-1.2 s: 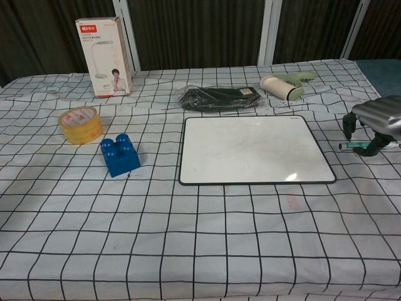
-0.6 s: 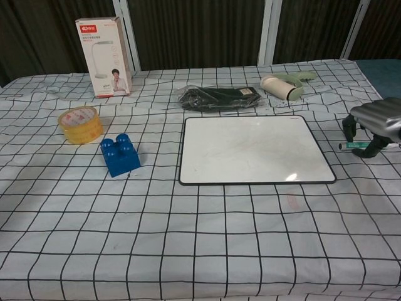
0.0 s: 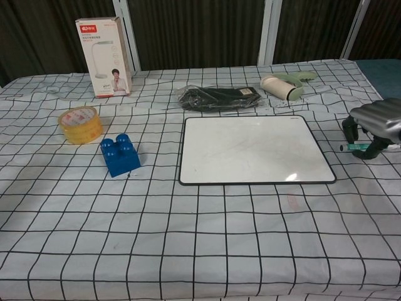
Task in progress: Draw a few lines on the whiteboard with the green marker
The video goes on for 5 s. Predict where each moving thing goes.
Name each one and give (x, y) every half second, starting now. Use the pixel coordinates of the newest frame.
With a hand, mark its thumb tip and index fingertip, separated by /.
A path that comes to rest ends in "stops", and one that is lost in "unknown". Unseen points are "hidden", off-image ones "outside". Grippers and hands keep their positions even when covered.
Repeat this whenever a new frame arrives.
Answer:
green and white marker: (370, 147) (369, 149) (353, 132) (318, 103) (268, 88) (243, 106) (242, 118) (258, 128) (275, 125) (271, 118) (261, 124)
right robot hand: (354, 153)/(351, 143) (352, 153)/(349, 143) (338, 132)/(337, 122) (310, 95)/(313, 89) (266, 72)/(272, 69) (238, 92)/(243, 89) (236, 106)/(241, 102) (249, 116)/(255, 112) (266, 112)/(272, 109) (263, 104)/(269, 101) (252, 112)/(258, 109)

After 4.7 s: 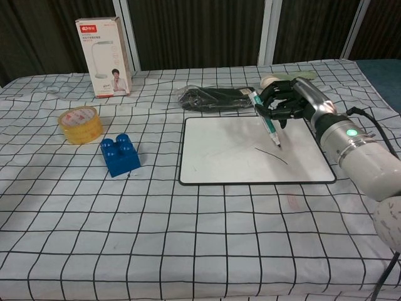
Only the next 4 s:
green and white marker: (266, 120) (258, 127) (258, 129) (272, 124) (288, 108) (355, 127) (389, 141) (391, 147) (390, 148)
right robot hand: (257, 107)/(263, 103) (248, 115)/(255, 112) (248, 117)/(255, 114) (260, 115)/(266, 111) (276, 98)/(283, 95) (342, 128)/(340, 119) (374, 145)/(370, 135) (391, 131)/(375, 109) outside

